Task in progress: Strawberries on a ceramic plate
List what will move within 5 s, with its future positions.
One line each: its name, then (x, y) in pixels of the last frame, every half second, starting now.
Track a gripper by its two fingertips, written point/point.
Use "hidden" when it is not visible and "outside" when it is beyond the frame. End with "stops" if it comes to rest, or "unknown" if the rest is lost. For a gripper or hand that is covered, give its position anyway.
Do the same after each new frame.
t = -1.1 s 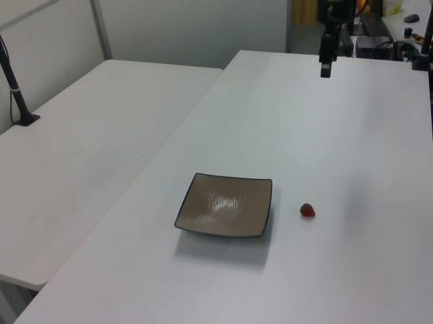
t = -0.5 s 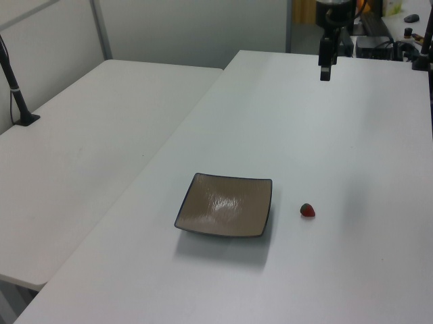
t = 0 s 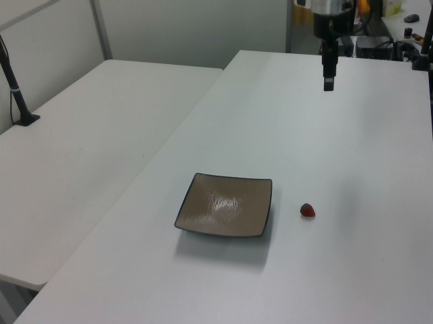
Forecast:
red strawberry: (308, 211) (308, 211) (308, 211) (308, 211) (308, 211) (308, 211) (308, 211) (307, 211) (304, 197) (297, 168) (278, 137)
gripper: (329, 75)/(329, 90) (324, 91)/(338, 105) (328, 114)/(346, 129) (324, 143)/(344, 160) (311, 175)/(329, 194) (303, 195)/(319, 215) (304, 201)/(318, 219) (306, 206)/(315, 218) (306, 207)/(312, 214) (300, 166)/(305, 172) (282, 132)/(285, 138)

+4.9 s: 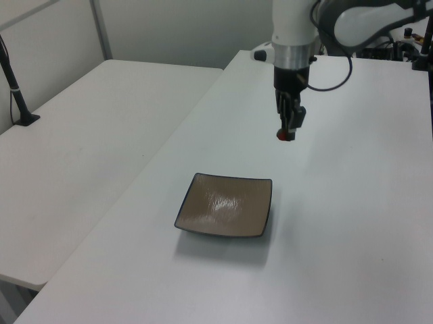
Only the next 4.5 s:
red strawberry: (284, 135) (263, 143) (241, 172) (229, 189) (222, 203) (222, 208) stops
gripper: (286, 134)/(290, 140) (268, 142)/(269, 147) (245, 174)/(244, 180) (232, 197)/(230, 203) (227, 197)/(224, 203) (228, 181)/(218, 196) (252, 128)/(242, 143) (315, 65)/(303, 78) (345, 48)/(331, 60) (337, 40)/(327, 51)

